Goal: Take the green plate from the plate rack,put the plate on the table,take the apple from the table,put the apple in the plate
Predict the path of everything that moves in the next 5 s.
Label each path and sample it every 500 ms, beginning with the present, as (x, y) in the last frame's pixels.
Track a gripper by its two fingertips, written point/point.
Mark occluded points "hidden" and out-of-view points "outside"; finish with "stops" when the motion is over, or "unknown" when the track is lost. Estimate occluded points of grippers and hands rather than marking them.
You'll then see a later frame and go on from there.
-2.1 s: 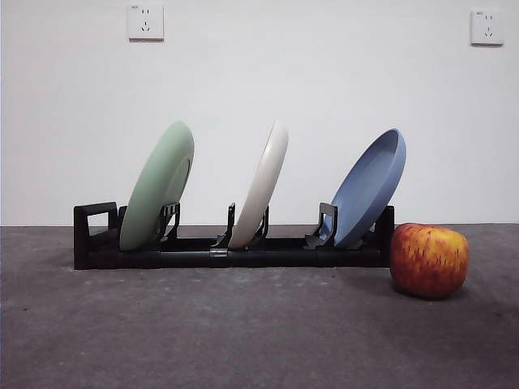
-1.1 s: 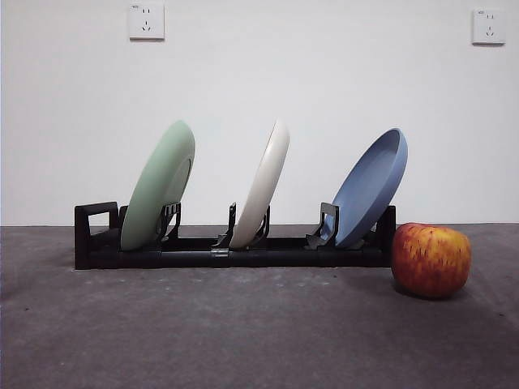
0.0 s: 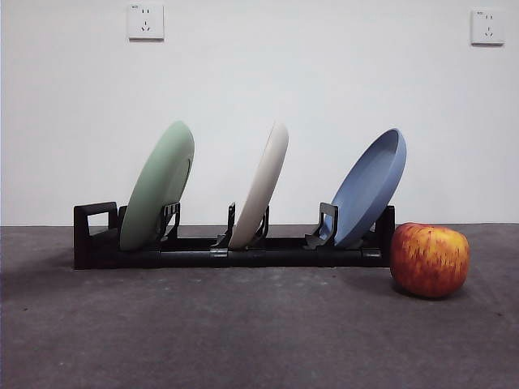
green plate: (157, 186) (157, 186) (157, 186) (157, 186) (157, 186) (159, 184) (168, 168) (179, 67) hidden hidden (109, 153)
left gripper: outside outside (112, 15)/(130, 4) (130, 56)/(177, 38) (151, 110)/(196, 93) (168, 129)/(194, 123) (187, 111)/(194, 112) outside outside outside (175, 108)/(184, 111)
right gripper: outside outside (420, 22)/(417, 17) (436, 31)/(432, 26) (438, 32)/(434, 27) (439, 34)/(435, 29) (440, 35)/(436, 30) (442, 35)/(438, 31) (444, 37)/(440, 32) (445, 39)/(442, 34) (448, 41)/(444, 36)

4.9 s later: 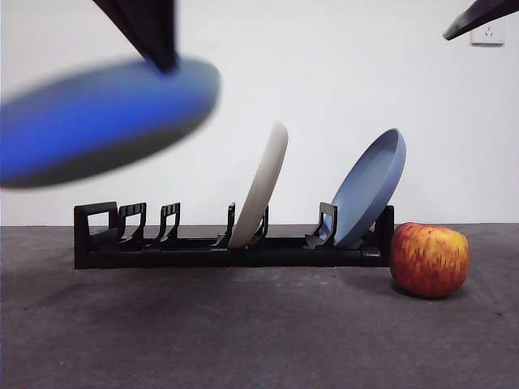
green plate: (97, 122) (154, 270) (160, 292) stops
red and yellow apple: (429, 260) (429, 260) (429, 260) (429, 260) (429, 260) (429, 260) (431, 260) (435, 260) (443, 237) (392, 143) (194, 11)
left gripper: (161, 70)/(170, 73) (228, 253)/(235, 259) (230, 292)/(245, 303) (222, 153)/(276, 150) outside outside outside outside outside outside outside
right gripper: (447, 40)/(443, 35) (452, 44)/(448, 39) (452, 44)/(448, 39) (458, 47)/(457, 44) (485, 44)/(517, 54) (443, 70)/(505, 95) (399, 147)/(484, 166) (391, 226)/(479, 224) (401, 238)/(472, 227) (355, 143)/(430, 135) (153, 7)/(233, 20)

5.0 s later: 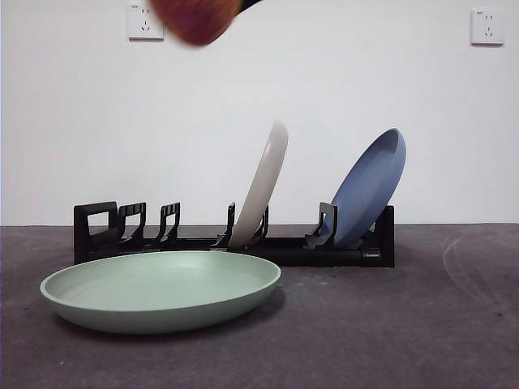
red and yellow apple: (195, 4) (174, 169) (173, 230) (173, 249) (169, 250) (165, 257) (157, 262) (145, 265) stops
right gripper: (154, 0)/(234, 14) (135, 171)/(211, 163) (133, 235)/(207, 217) (132, 254)/(207, 235) (127, 255)/(203, 238) (123, 262)/(199, 244) (115, 267)/(202, 256) (112, 204)/(203, 209) (109, 62)/(198, 97) outside outside

